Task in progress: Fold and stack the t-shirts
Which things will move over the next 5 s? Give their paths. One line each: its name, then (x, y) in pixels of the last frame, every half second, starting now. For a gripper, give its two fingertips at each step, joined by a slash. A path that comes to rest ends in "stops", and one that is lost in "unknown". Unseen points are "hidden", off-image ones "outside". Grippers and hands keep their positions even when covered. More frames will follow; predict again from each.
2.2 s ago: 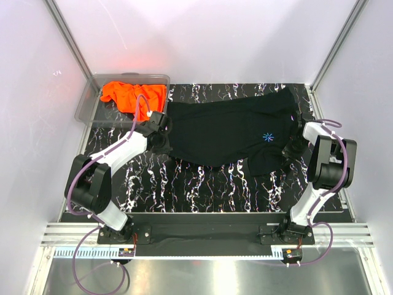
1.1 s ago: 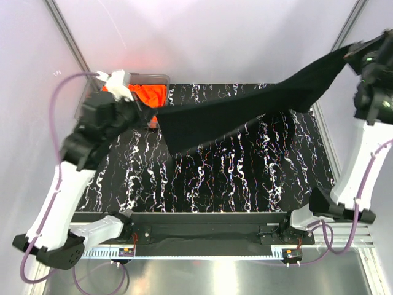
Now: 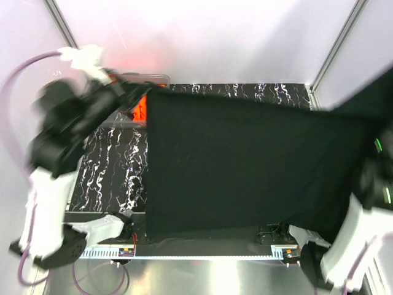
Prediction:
black t-shirt: (261, 163) (241, 149) (249, 138) (249, 141) stops
left gripper: (152, 88)/(152, 85) (169, 93)/(170, 92) (173, 96)/(175, 94) (171, 102)/(175, 99) (170, 103)/(174, 100) (170, 104)/(174, 101) (170, 105)/(174, 102) (169, 107)/(174, 104) (189, 108)/(195, 105) (196, 110)/(203, 106) (190, 111)/(194, 109)
right gripper: (376, 122)/(378, 125) (314, 80)/(315, 83) (303, 87)/(304, 90) (302, 94)/(303, 96) (302, 104)/(304, 107) (300, 113)/(302, 115) (300, 115)/(304, 119) (300, 116)/(305, 122) (295, 105)/(303, 111) (293, 99)/(302, 105) (298, 100)/(306, 106)

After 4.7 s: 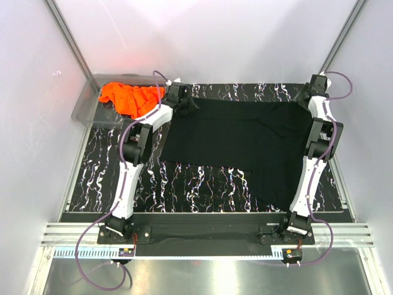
left gripper: (192, 111)/(199, 108) (190, 111)/(193, 109) (191, 112)/(193, 110) (191, 112)/(194, 110) (192, 112)/(194, 110) (192, 112)/(194, 110) (192, 112)/(195, 110) (192, 112)/(196, 110) (189, 118)/(196, 115) (182, 139)/(189, 137) (177, 146)/(184, 145)
right gripper: (294, 100)/(302, 106) (301, 100)/(307, 106) (303, 100)/(308, 106) (302, 99)/(307, 105) (300, 96)/(306, 103) (300, 98)/(305, 104) (302, 101)/(306, 106) (305, 101)/(309, 105) (302, 98)/(310, 106) (276, 121)/(290, 130) (276, 125)/(289, 132)

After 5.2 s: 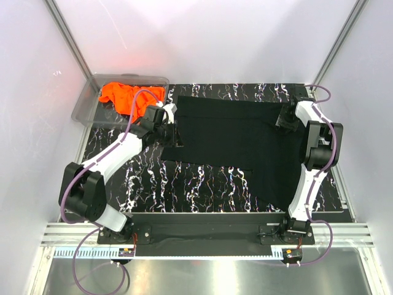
black t-shirt: (249, 143) (249, 143) (250, 144) (250, 146) (250, 147) (250, 147) (250, 147) (250, 147) (250, 147) (249, 147) (244, 150)
left gripper: (176, 147)/(184, 146) (176, 147)/(184, 146) (176, 144)/(183, 144) (175, 142)/(183, 141) (177, 137)/(185, 136) (186, 126)/(194, 125) (195, 115)/(203, 113) (196, 113)/(203, 110) (191, 105)/(199, 103) (187, 106)/(194, 104) (184, 106)/(192, 103)
right gripper: (276, 125)/(288, 132) (279, 127)/(285, 130) (279, 128)/(284, 131) (279, 129)/(284, 132) (276, 129)/(288, 136) (281, 115)/(295, 125) (290, 104)/(303, 115) (269, 105)/(279, 110) (236, 103)/(246, 106) (218, 110)/(230, 114) (208, 115)/(219, 117)

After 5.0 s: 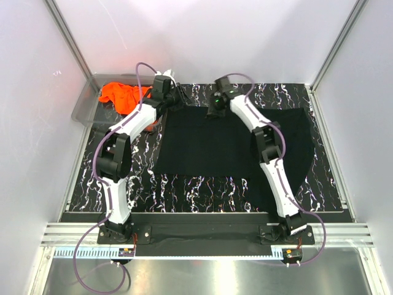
left gripper: (184, 106)/(192, 103) (196, 118)/(204, 115) (195, 124)/(202, 121) (194, 123)/(200, 120) (194, 122)/(201, 120) (191, 125)/(198, 121) (182, 137)/(191, 134) (174, 158)/(184, 157) (174, 158)/(184, 158) (180, 154)/(191, 154) (186, 150)/(197, 151)
right gripper: (208, 115)/(219, 117) (285, 84)/(297, 95) (295, 99)/(306, 110) (297, 106)/(306, 114) (301, 107)/(308, 114) (300, 105)/(308, 113) (290, 111)/(302, 121) (282, 145)/(292, 152) (283, 145)/(291, 151) (286, 143)/(293, 149) (289, 141)/(296, 147)

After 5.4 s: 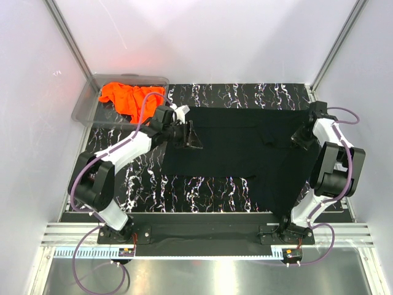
left gripper: (192, 147)/(203, 147) (194, 146)/(205, 146) (197, 146)/(208, 146) (199, 146)/(210, 146) (199, 145)/(210, 145) (200, 145)/(211, 144) (200, 145)/(211, 144) (200, 145)/(211, 144) (200, 145)/(212, 144) (204, 136)/(215, 135) (197, 118)/(206, 116)
right gripper: (292, 140)/(298, 145) (282, 141)/(293, 148) (271, 142)/(283, 150) (262, 142)/(275, 150) (262, 136)/(274, 144) (263, 133)/(273, 139) (263, 138)/(273, 145) (264, 140)/(274, 148) (258, 144)/(268, 151) (285, 120)/(296, 134) (294, 105)/(305, 115)

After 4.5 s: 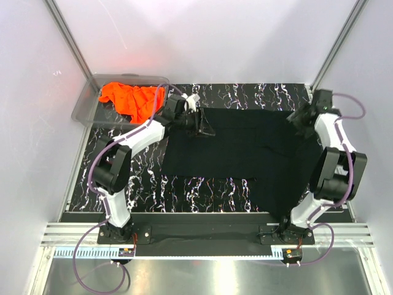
left gripper: (204, 136)/(215, 135) (197, 117)/(205, 115) (192, 123)/(198, 120) (193, 120)/(199, 115) (192, 116)/(197, 112) (192, 115)/(198, 111) (198, 114)/(204, 110) (187, 131)/(196, 129) (180, 151)/(188, 149) (174, 151)/(183, 148) (170, 158)/(179, 156)
right gripper: (287, 119)/(298, 133) (294, 104)/(306, 114) (298, 106)/(308, 114) (304, 106)/(310, 112) (306, 106)/(311, 112) (307, 106)/(313, 111) (309, 101)/(317, 108) (285, 113)/(300, 122) (248, 128)/(267, 134) (242, 124)/(261, 130) (242, 123)/(262, 130)

